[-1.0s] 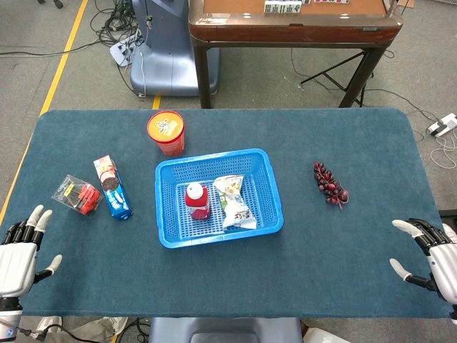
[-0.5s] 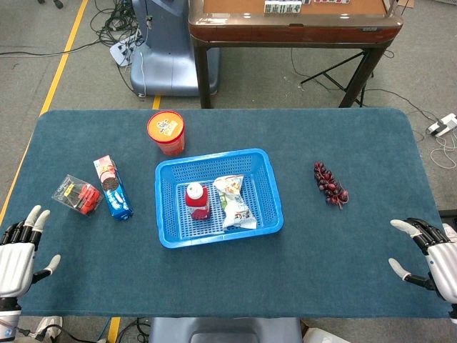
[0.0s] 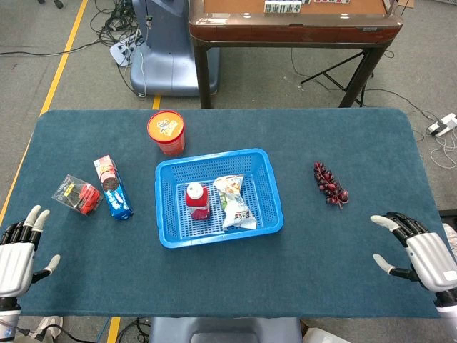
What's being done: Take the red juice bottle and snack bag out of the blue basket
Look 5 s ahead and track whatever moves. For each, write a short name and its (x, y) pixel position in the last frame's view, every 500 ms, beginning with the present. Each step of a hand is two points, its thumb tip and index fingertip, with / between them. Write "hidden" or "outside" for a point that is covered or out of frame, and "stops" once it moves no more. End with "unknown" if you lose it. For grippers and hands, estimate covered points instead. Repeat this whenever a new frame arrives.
red juice bottle: (197, 201) (197, 201) (197, 201) (197, 201) (196, 200) (206, 178) (252, 140) (298, 133) (304, 152) (306, 160) (306, 161)
left robot hand: (59, 256)/(48, 211) (56, 257)/(45, 212) (52, 260)/(40, 215) (46, 263)/(33, 218) (45, 264)/(31, 219) (46, 264)/(32, 218) (48, 263)/(35, 217) (50, 263)/(38, 218) stops
right robot hand: (374, 255)/(371, 218) (317, 234)/(304, 198) (255, 227)/(241, 187) (217, 218)/(204, 181) (202, 212)/(193, 177) (208, 189)/(206, 157) (252, 153)/(258, 118) (297, 143)/(308, 110) (303, 160)/(309, 129) (309, 161)/(316, 119) (295, 174)/(294, 122)

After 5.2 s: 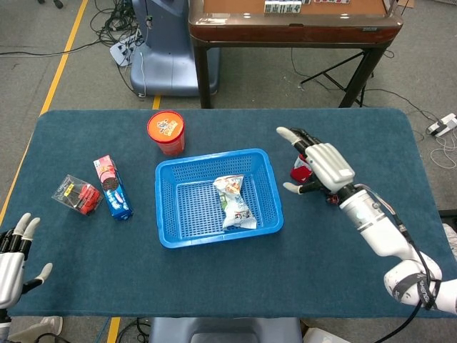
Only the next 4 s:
white snack bag: (235, 202) (235, 202) (235, 202) (235, 203) (232, 205) (232, 204) (247, 191) (300, 199) (293, 206)
left robot hand: (51, 264)/(39, 219) (47, 267)/(34, 221) (44, 268)/(29, 222) (40, 268)/(26, 223) (39, 269)/(23, 224) (39, 268)/(23, 223) (41, 267)/(25, 221) (46, 266)/(31, 221) (46, 265)/(32, 220)
right robot hand: (284, 184)/(277, 129) (256, 201)/(240, 154) (239, 207)/(224, 165) (237, 210)/(220, 173) (231, 204)/(221, 183) (230, 186)/(227, 178) (249, 171)/(245, 161) (305, 179)/(301, 170) (302, 187)/(291, 168)

